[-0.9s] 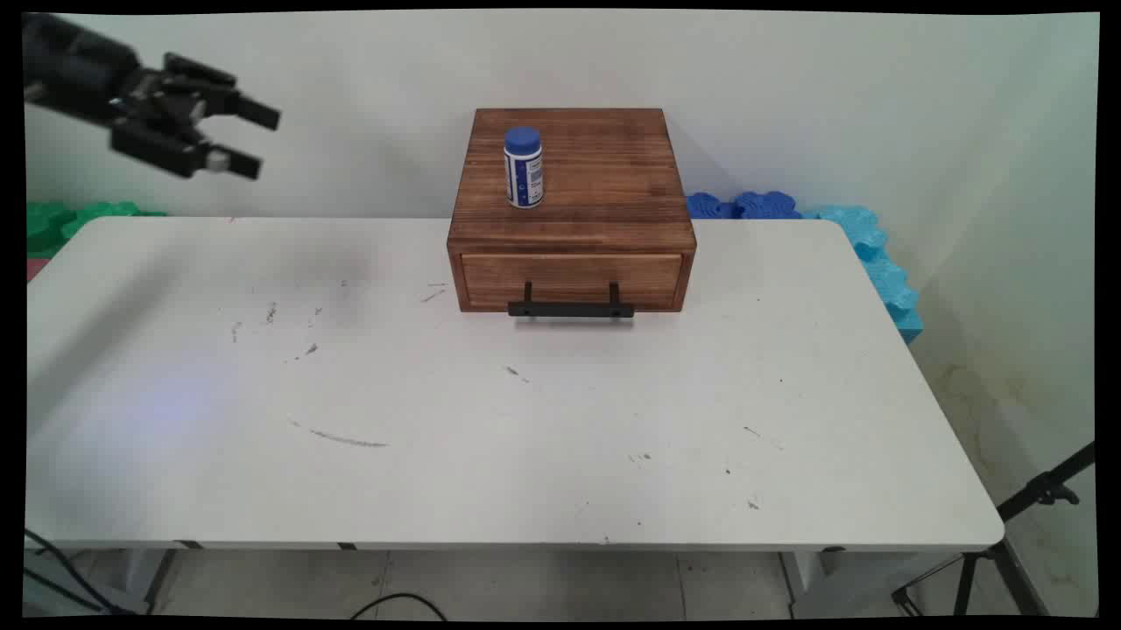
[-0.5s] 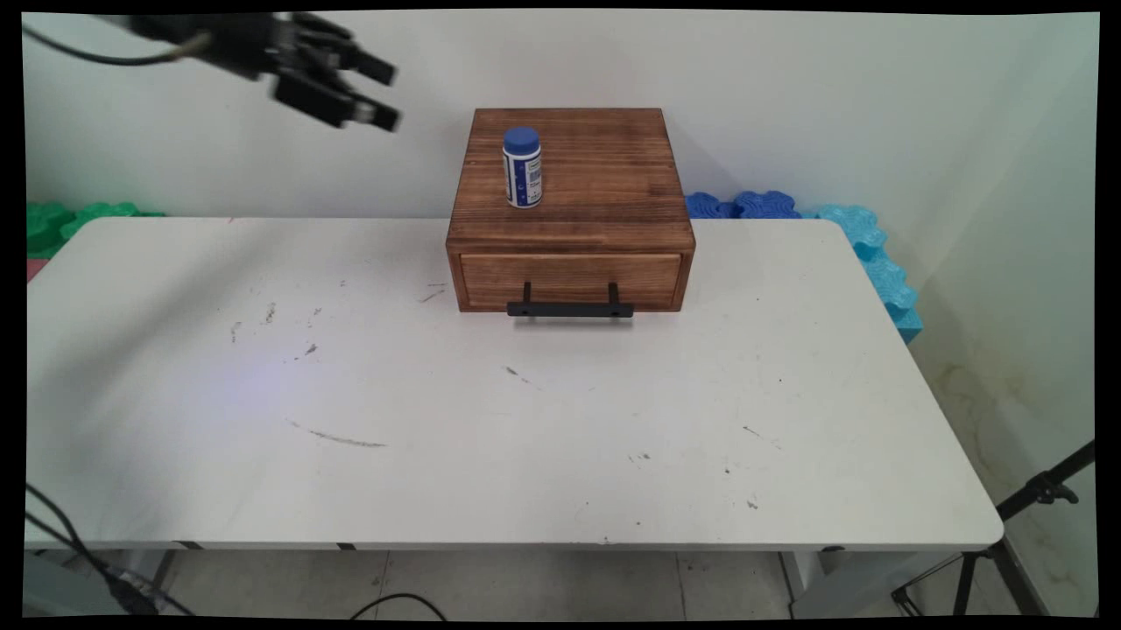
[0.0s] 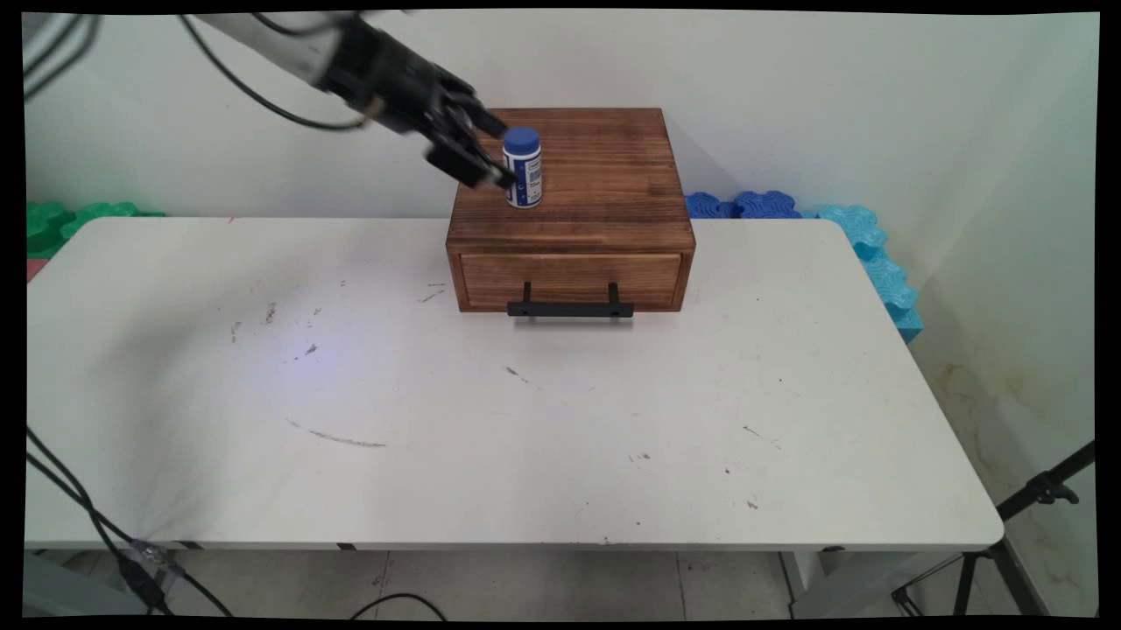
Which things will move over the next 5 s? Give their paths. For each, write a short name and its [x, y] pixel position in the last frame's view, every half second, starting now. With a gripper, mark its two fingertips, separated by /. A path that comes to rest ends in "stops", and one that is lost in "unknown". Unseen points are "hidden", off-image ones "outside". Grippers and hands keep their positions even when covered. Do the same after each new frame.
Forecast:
wooden drawer with black handle: [571, 282] [571, 282] [571, 282] [571, 282] [571, 282] [571, 282] [571, 289] [573, 300] [574, 310] [576, 321] [578, 336]
light blue carton: hidden hidden hidden hidden hidden hidden hidden hidden [557, 268] [556, 285] [554, 306]
orange and black snack packet: hidden hidden hidden hidden hidden hidden hidden [615, 254] [619, 266] [623, 283] [625, 303]
black robot gripper: [504, 130]/[511, 180] [549, 203]/[556, 256] [557, 254]/[559, 307] [562, 284]/[561, 340] [568, 293]/[570, 349] [579, 304]/[584, 361] [583, 323]/[588, 382] [577, 345]/[584, 409] [575, 365]/[582, 434] [582, 392]/[590, 466] [586, 423]/[596, 501]

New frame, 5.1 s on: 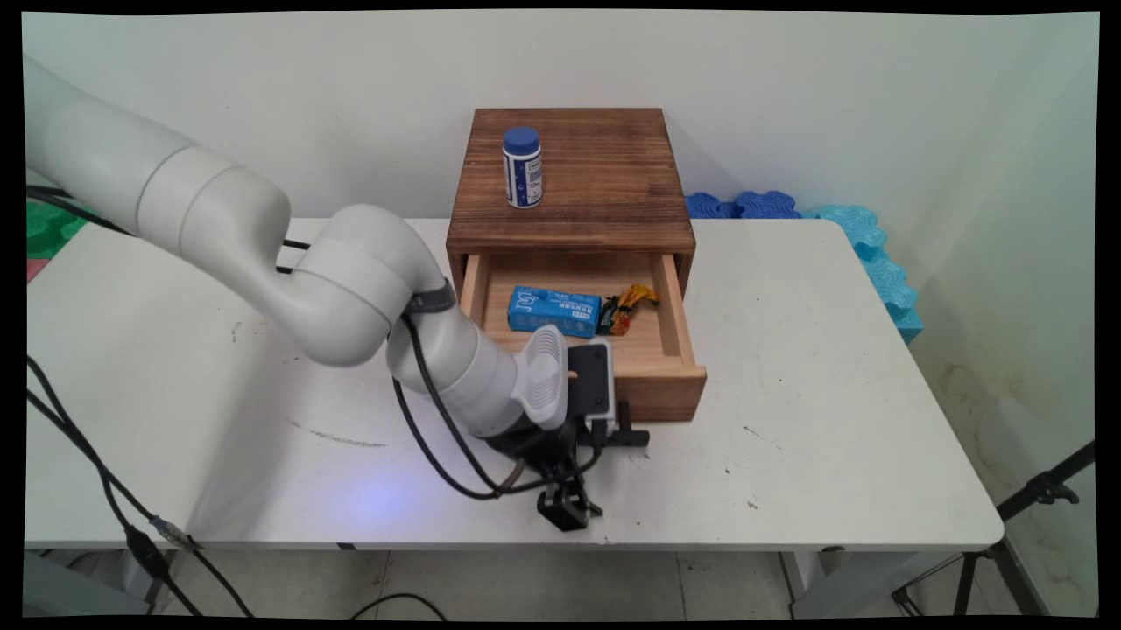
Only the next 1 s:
wooden drawer with black handle: [578, 340] [580, 356] [581, 372]
light blue carton: [554, 311] [554, 336] [552, 356]
orange and black snack packet: [625, 308] [627, 333] [629, 354]
black robot gripper: [587, 432]/[597, 511] [586, 466]/[598, 551] [584, 500]/[594, 587]

